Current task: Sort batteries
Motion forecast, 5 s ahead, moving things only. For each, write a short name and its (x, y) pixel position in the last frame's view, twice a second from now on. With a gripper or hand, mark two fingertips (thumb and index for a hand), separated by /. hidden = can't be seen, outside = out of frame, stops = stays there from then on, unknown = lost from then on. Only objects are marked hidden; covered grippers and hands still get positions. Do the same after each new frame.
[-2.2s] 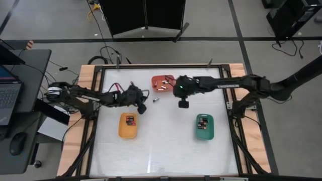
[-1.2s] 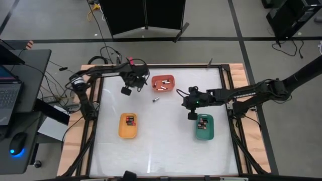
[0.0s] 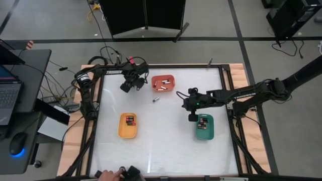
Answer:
black battery: hidden hidden hidden hidden hidden (162, 100) (163, 100) (165, 101) (168, 102) stops
robot's left gripper: (133, 80)/(131, 84) (131, 82)/(129, 85) (129, 86)/(128, 87) (141, 91)/(141, 93) (156, 101)/(156, 102) (162, 101)/(162, 103) (167, 102)/(167, 103) (169, 103)/(169, 104) stops
robot's right gripper: (182, 107)/(182, 107) (182, 107)/(182, 107) (183, 107)/(183, 107) (183, 107)/(183, 107) (176, 106)/(176, 106) (172, 103)/(172, 99) stops

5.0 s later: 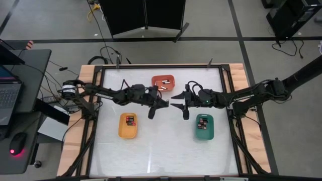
black battery: (168, 103) (168, 104) (168, 105) (168, 105) (168, 105) (168, 104) (170, 103) (172, 102) (174, 103) (174, 102) (175, 100)
robot's left gripper: (169, 104)/(168, 106) (169, 105)/(169, 106) (169, 105)/(169, 106) (169, 106)/(169, 107) (169, 106)/(169, 107) (169, 106)/(169, 107) (170, 104)/(170, 106) (172, 103)/(172, 105) (175, 105)/(175, 106) (175, 102)/(175, 106) (173, 103)/(172, 107)
robot's right gripper: (171, 104)/(171, 98) (171, 104)/(171, 98) (171, 104)/(171, 98) (170, 104)/(171, 98) (170, 104)/(171, 98) (170, 106)/(170, 99) (170, 105)/(170, 99) (170, 104)/(170, 99) (170, 103)/(170, 101) (171, 102)/(171, 100) (176, 99)/(176, 97)

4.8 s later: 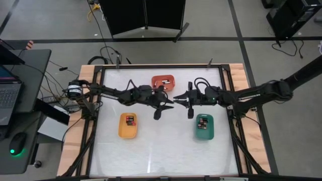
black battery: (174, 100) (177, 101) (183, 104) (192, 110) hidden hidden hidden hidden hidden hidden hidden
robot's left gripper: (174, 103)/(174, 107) (170, 103)/(170, 108) (162, 102)/(161, 106) (159, 102)/(159, 106) (159, 102)/(159, 107) (159, 103)/(159, 107) (159, 102)/(159, 106) (155, 102)/(155, 105) (154, 98)/(156, 103) (155, 99)/(157, 103) (157, 101)/(157, 103)
robot's right gripper: (173, 100)/(173, 98) (177, 101)/(177, 99) (181, 105)/(182, 103) (190, 111)/(190, 109) (201, 122)/(201, 121) (202, 125)/(202, 123) (201, 126)/(201, 122) (196, 121)/(197, 115) stops

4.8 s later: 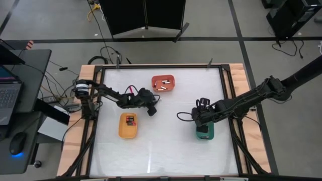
silver battery: (158, 100) (161, 100) hidden hidden hidden hidden hidden hidden (160, 85) stops
robot's left gripper: (155, 99)/(157, 102) (159, 102)/(160, 103) (159, 94)/(160, 95) (159, 83)/(159, 85) (159, 83)/(159, 84) (158, 83)/(158, 86) (161, 84)/(161, 86) (164, 84)/(164, 86) (156, 91)/(156, 91) (152, 94)/(152, 95) (152, 95)/(152, 95)
robot's right gripper: (196, 118)/(196, 113) (195, 118)/(196, 113) (195, 117)/(196, 112) (193, 115)/(194, 111) (186, 107)/(187, 103) (185, 100)/(185, 100) (185, 100)/(185, 100) (186, 99)/(186, 99) (180, 100)/(180, 100) (179, 101)/(179, 101) (184, 100)/(184, 100)

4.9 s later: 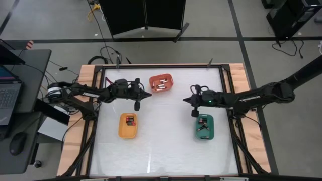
robot's left gripper: (152, 95)/(152, 95) (148, 95)/(148, 95) (139, 95)/(139, 95) (134, 96)/(135, 96) (133, 96)/(133, 96) (128, 96)/(128, 97) (125, 94)/(125, 94) stops
robot's right gripper: (183, 100)/(183, 100) (189, 99)/(189, 99) (191, 99)/(191, 99) (194, 99)/(194, 99) (196, 100)/(196, 100) (198, 99)/(198, 99) (199, 98)/(199, 98) (202, 95)/(202, 95) (201, 93)/(201, 93) (201, 90)/(202, 89) (201, 90)/(201, 90)

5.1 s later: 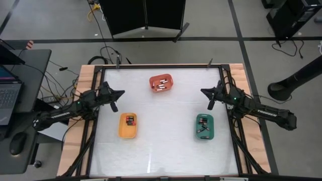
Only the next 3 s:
hand on the left: outside outside (23, 163)/(10, 153) (25, 149)/(14, 137) (23, 148)/(16, 136) stops

